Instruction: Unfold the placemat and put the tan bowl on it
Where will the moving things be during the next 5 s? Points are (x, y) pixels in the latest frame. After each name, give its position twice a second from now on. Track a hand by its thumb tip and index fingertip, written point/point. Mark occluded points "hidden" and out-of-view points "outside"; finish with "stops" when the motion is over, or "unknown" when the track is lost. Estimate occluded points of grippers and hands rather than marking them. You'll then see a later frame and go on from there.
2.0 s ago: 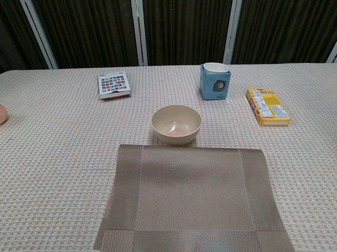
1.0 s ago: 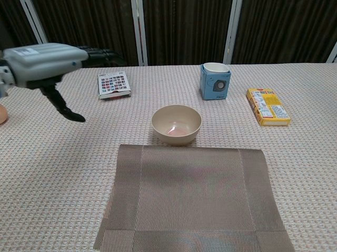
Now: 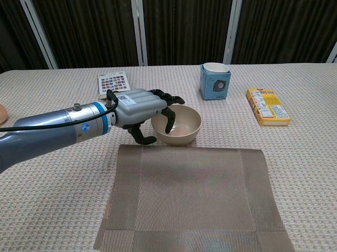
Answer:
tan bowl: (176, 125) (170, 116) (103, 94) (39, 100) (31, 109) stops
left robot hand: (155, 139)/(167, 132) (147, 123)/(152, 118) (84, 103)/(88, 96) (26, 110)/(30, 94) (30, 112)/(40, 65) (56, 161)/(92, 99) (71, 221)/(122, 176) (68, 248)/(122, 224) (77, 251)/(129, 235) (91, 251)/(137, 237) (100, 251)/(141, 242)

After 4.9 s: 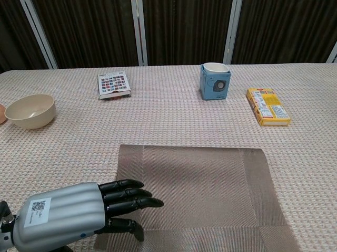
brown woven placemat: (194, 199) (196, 198) (196, 198) (195, 199) (191, 196) (193, 159) (161, 162) (155, 165) stops
left robot hand: (98, 251)/(141, 240) (106, 251)/(142, 249) (115, 251)/(141, 251) (124, 233)/(130, 238) (136, 168)/(141, 171) (127, 76)/(132, 72) (85, 85)/(89, 76) (55, 85)/(56, 45) outside outside outside
right robot hand: outside outside outside outside outside outside outside outside (329, 181)/(272, 116) (303, 194)/(246, 136) (270, 207)/(214, 159)

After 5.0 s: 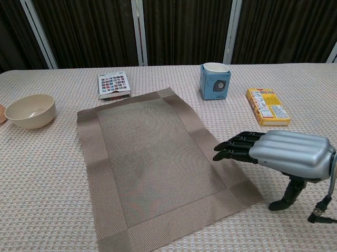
brown woven placemat: (155, 166) (155, 166) (154, 165) (154, 166) (168, 176) (237, 181) (243, 162) stops
left robot hand: outside outside outside outside outside outside outside outside outside (43, 143)/(81, 81) (80, 151)/(119, 102)
right robot hand: (270, 207)/(214, 159) (261, 205)/(210, 157) (241, 197)/(197, 150) (232, 184)/(216, 168) (250, 182)/(244, 180) (336, 165)/(333, 159) (308, 112)/(290, 110) (298, 94)/(275, 81) (332, 65)/(289, 11) outside outside

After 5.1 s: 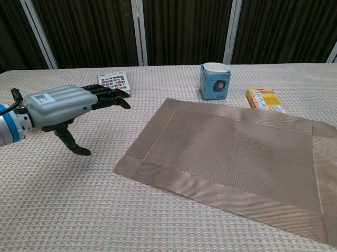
brown woven placemat: (241, 163) (241, 163) (241, 163) (242, 163) (242, 163) (243, 163) (243, 163) (237, 166) (220, 176) (200, 188) (190, 192)
left robot hand: (90, 153)/(129, 108) (103, 168)/(141, 127) (112, 169)/(149, 132) (118, 169)/(154, 134) (124, 167)/(157, 140) (129, 167)/(152, 153) (129, 168)/(135, 167) (122, 169)/(126, 169) (100, 192)/(105, 193) (72, 223)/(78, 224) (53, 232)/(60, 234)

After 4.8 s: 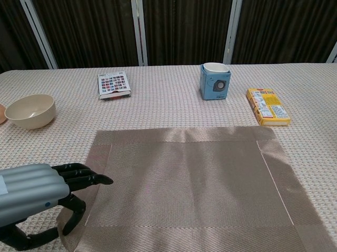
tan bowl: (31, 111) (31, 111) (31, 111) (31, 111) (31, 111) (31, 111) (36, 104) (64, 85) (142, 126) (163, 156) (163, 171)
brown woven placemat: (193, 191) (185, 192) (178, 194) stops
left robot hand: (58, 232)/(65, 234) (46, 232)/(54, 233) (28, 242)/(45, 235) (5, 225)/(67, 161) (4, 150)/(43, 90) (21, 132)/(37, 104) (27, 121)/(31, 109) (52, 104)/(53, 97) (119, 145)/(122, 139) (137, 173)/(140, 169) (125, 173)/(155, 120)

